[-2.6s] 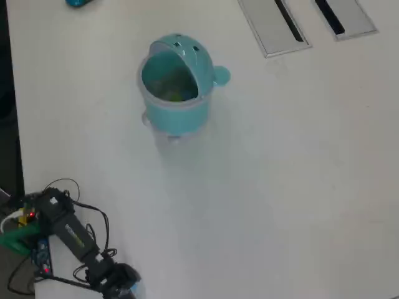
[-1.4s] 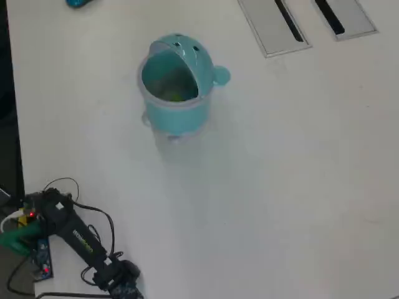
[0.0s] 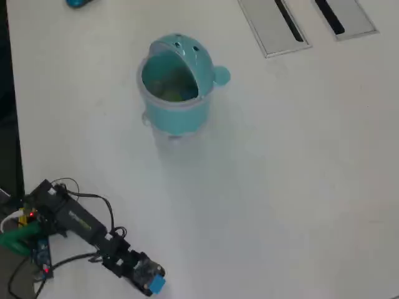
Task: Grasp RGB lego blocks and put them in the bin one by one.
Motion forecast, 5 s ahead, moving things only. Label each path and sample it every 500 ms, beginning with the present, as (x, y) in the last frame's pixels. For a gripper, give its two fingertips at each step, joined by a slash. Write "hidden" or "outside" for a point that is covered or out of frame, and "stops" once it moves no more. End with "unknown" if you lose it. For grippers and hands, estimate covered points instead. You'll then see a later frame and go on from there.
blue lego block: (157, 284) (165, 265) (160, 220) (149, 181) (137, 154) (131, 133) (137, 113) hidden hidden hidden hidden
gripper: (164, 279)/(157, 289) (177, 262)/(170, 274) (175, 216)/(170, 228) (160, 171)/(160, 183) (145, 142)/(148, 152) (131, 122)/(136, 129) (142, 106)/(149, 112) (151, 83)/(158, 88) (155, 62)/(162, 65) (158, 62)/(166, 65) (155, 66)/(165, 71)

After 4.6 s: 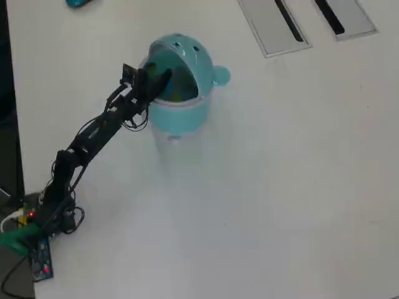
gripper: (156, 62)/(166, 66) (153, 65)/(163, 70) (148, 83)/(158, 90) (140, 109)/(149, 118) (136, 135)/(142, 146) (141, 153)/(146, 167) (136, 161)/(141, 176) (132, 167)/(135, 182) (129, 173)/(131, 188) (131, 180)/(130, 194) (130, 188)/(125, 199)

